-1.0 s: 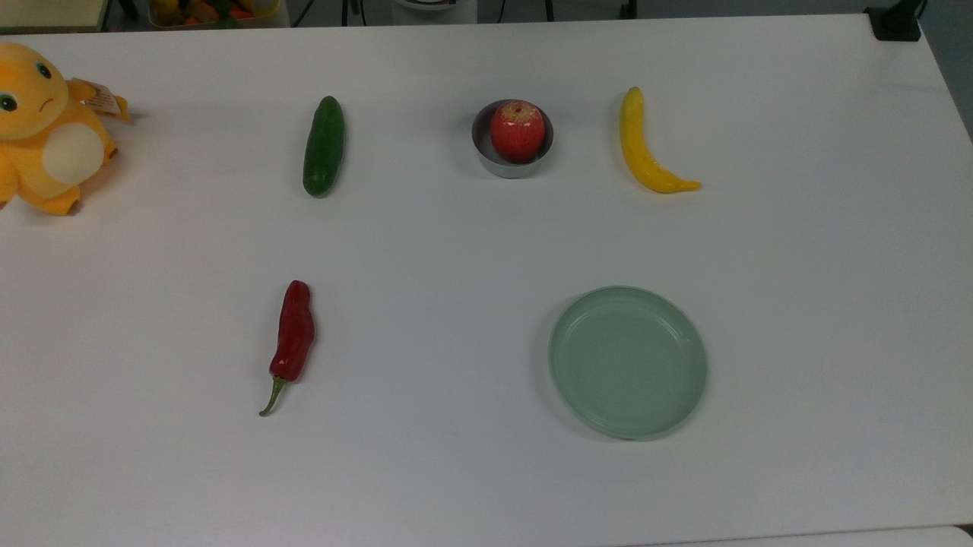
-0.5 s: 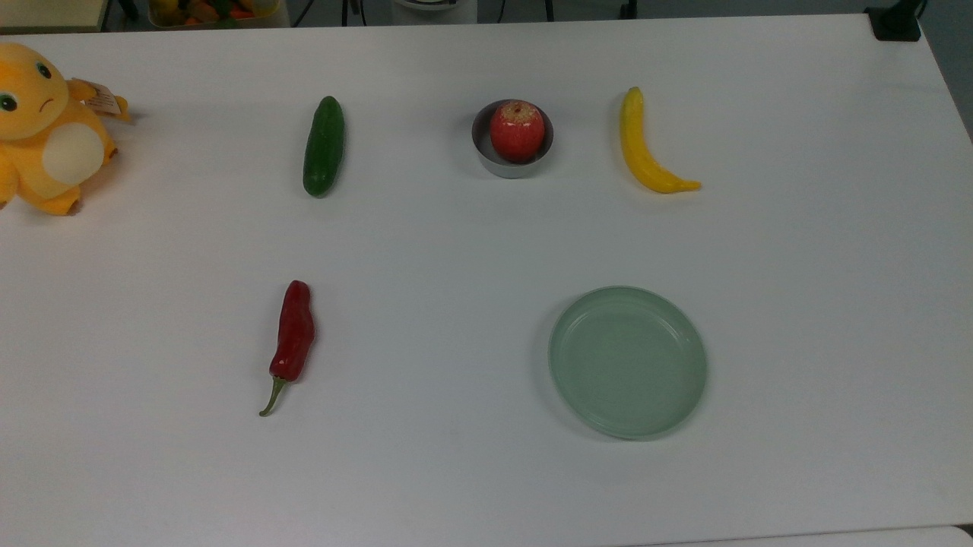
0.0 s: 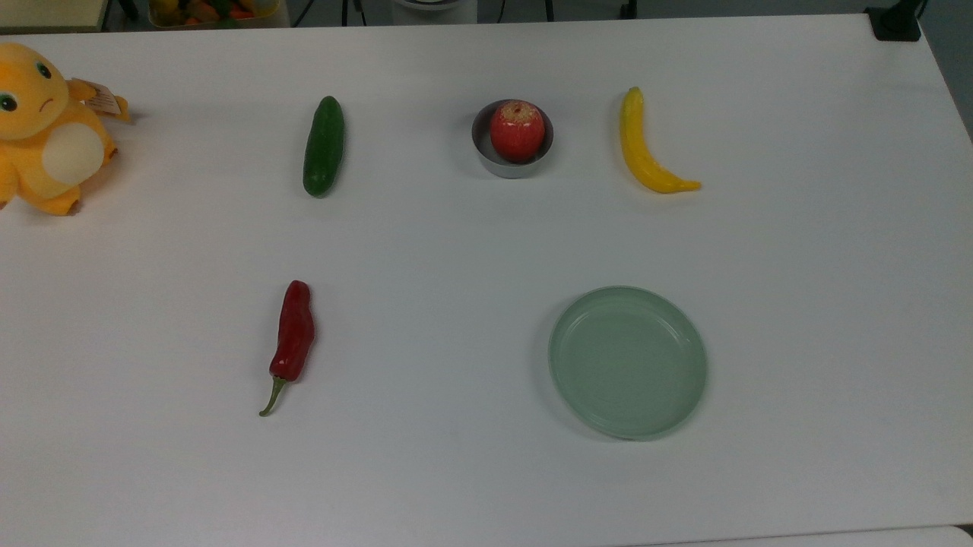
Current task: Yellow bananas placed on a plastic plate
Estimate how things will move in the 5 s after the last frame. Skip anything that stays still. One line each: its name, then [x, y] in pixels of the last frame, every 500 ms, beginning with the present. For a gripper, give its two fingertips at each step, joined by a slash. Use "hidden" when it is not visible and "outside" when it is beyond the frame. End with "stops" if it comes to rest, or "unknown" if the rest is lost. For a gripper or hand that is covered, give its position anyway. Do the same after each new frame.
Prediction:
yellow banana: [642, 153] [642, 153] [642, 153] [642, 153] [642, 153] [642, 153] [642, 153] [639, 155] [640, 156] [652, 182] [629, 255]
gripper: [362, 7]/outside outside [452, 7]/outside [517, 28]/outside [582, 67]/[641, 46] [603, 120]/[661, 104] [599, 146]/[650, 133] [612, 146]/[634, 141] [616, 148]/[633, 144] [625, 169]/[645, 165] [593, 245]/[616, 242]

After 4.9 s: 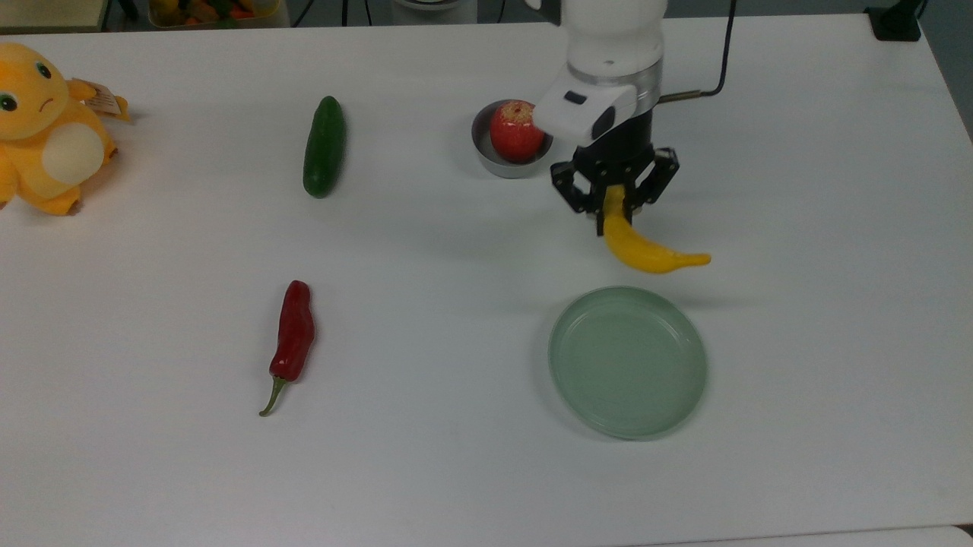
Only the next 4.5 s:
yellow banana: [632, 242] [611, 321] [611, 355] [608, 381] stops
gripper: [602, 230]/[625, 228] [574, 320]/[597, 318] [585, 350]/[608, 348] [586, 352]/[612, 349] [571, 351]/[631, 343] [548, 307]/[630, 299] [454, 113]/[543, 118] outside/[458, 6] [374, 7]/[459, 15] [375, 27]/[462, 21]

